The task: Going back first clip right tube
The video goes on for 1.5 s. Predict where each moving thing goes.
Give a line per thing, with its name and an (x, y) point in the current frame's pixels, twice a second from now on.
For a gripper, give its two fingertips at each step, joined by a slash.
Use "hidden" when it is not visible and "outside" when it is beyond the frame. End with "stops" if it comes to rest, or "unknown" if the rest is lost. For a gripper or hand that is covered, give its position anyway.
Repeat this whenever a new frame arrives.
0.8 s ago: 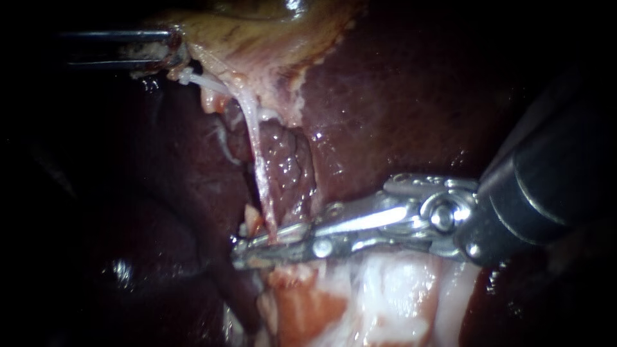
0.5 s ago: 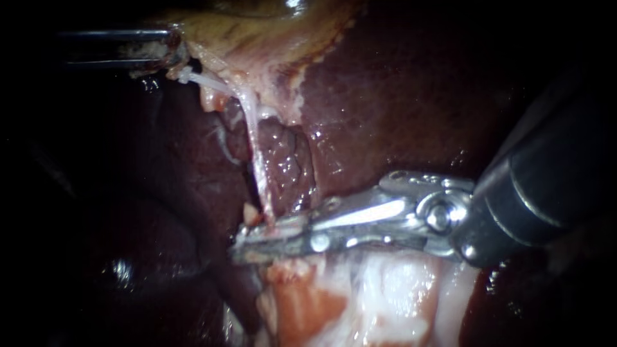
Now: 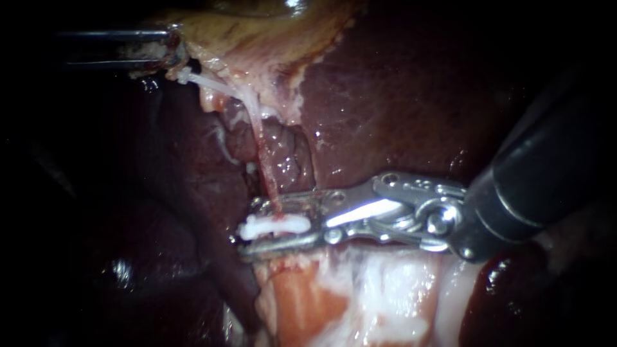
white surgical clip: (275, 227) (276, 227) (285, 235) (293, 242)
yellow-green gallbladder: (264, 41) (264, 41) (276, 49) (288, 57)
left gripper: (178, 34)/(176, 60) (177, 34)/(175, 60) (200, 48)/(198, 73) (223, 63)/(220, 86)
right gripper: (253, 203)/(240, 254) (327, 172)/(325, 233) (351, 168)/(349, 229) (375, 164)/(372, 225)

